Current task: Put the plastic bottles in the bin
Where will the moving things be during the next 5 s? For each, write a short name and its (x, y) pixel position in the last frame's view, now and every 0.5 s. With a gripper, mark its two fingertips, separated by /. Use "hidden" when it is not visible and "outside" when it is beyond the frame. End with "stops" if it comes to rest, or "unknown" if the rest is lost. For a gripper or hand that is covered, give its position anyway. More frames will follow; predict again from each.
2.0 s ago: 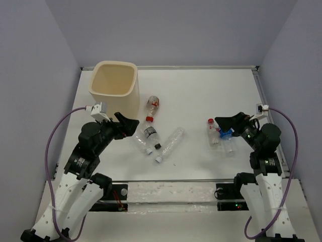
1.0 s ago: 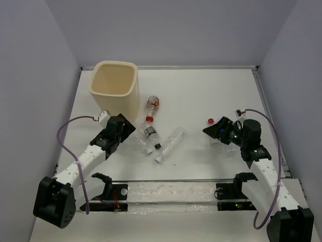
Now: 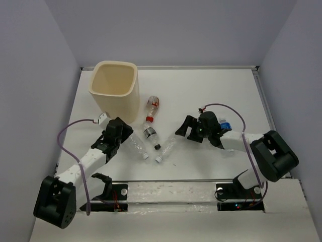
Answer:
clear bottle with white cap: (135, 144) (123, 113) (112, 62) hidden hidden hidden hidden hidden hidden hidden hidden
clear bottle with white cap: (171, 144) (169, 144) (178, 139) (177, 116) (150, 74) (121, 60) hidden hidden hidden hidden hidden
bottle with black cap and label: (151, 135) (151, 135) (152, 135) (152, 135) (152, 135) (152, 135) (151, 134) (151, 134) (147, 127) (133, 88) (123, 64)
cola bottle with red cap and label: (213, 134) (213, 134) (213, 134) (213, 134) (213, 134) (213, 134) (213, 134) (213, 134) (212, 133) (207, 131) (190, 121)
robot's left gripper: (122, 134)/(130, 127) (111, 103)/(120, 97) (93, 49)/(104, 40) (87, 55)/(105, 44) (89, 78)/(106, 70) (124, 128)/(138, 124) (139, 132)/(154, 130) (142, 134)/(157, 132) (143, 134)/(153, 133) (136, 91)/(147, 89) (104, 60)/(116, 54)
robot's right gripper: (175, 133)/(186, 137) (173, 131)/(179, 135) (184, 126)/(191, 128) (185, 103)/(192, 104) (155, 54)/(164, 52) (113, 55)/(127, 49) (150, 73)/(159, 69) (206, 122)/(219, 124) (208, 129)/(221, 131) (202, 134)/(211, 134) (194, 125)/(202, 125)

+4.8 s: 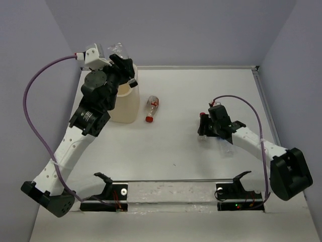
bottle with black cap and label: (123, 64) hidden (116, 88) stops
small bottle with red cap: (152, 108) (152, 108) (152, 108) (152, 108) (152, 108) hidden hidden (155, 108) (151, 98) (132, 73) (114, 62)
cola bottle with red cap and label: (203, 128) (171, 110) (136, 78) (116, 72) (109, 87) (106, 89) (106, 89) (106, 89) (106, 89) hidden hidden
bottle with blue label: (225, 138) (224, 138) (224, 138) hidden (224, 138) (224, 138) (224, 138) (224, 138) (221, 134) (215, 125) (198, 116)
robot's left gripper: (117, 64)/(129, 59) (95, 67)/(112, 59) (84, 80)/(102, 70) (100, 117)/(116, 110) (128, 118)/(144, 116) (151, 106)/(169, 106) (143, 103)/(158, 104) (148, 105)/(159, 105) (159, 111)/(168, 111) (156, 74)/(168, 73) (96, 54)/(107, 47)
robot's right gripper: (199, 131)/(208, 132) (176, 125)/(184, 124) (137, 87)/(145, 83) (109, 76)/(119, 71) (149, 80)/(153, 79) (211, 115)/(218, 117) (212, 120)/(224, 123) (216, 126)/(232, 133) (222, 128)/(238, 134) (214, 124)/(222, 127) (198, 114)/(205, 115)

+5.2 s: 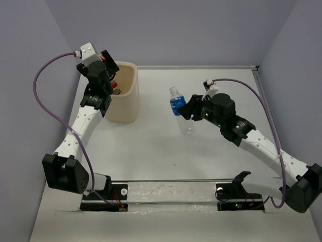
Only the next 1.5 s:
small bottle with red cap: (108, 71) (115, 88) (117, 89) (117, 91)
bottle with blue label: (181, 111) (139, 78) (111, 56) (112, 74)
robot's left gripper: (93, 67)/(109, 59) (87, 79)/(104, 71) (85, 113)/(102, 106) (83, 115)/(100, 107)
robot's right gripper: (177, 108)/(184, 107) (136, 76)/(144, 73) (107, 57)/(114, 53) (107, 73)/(120, 66)

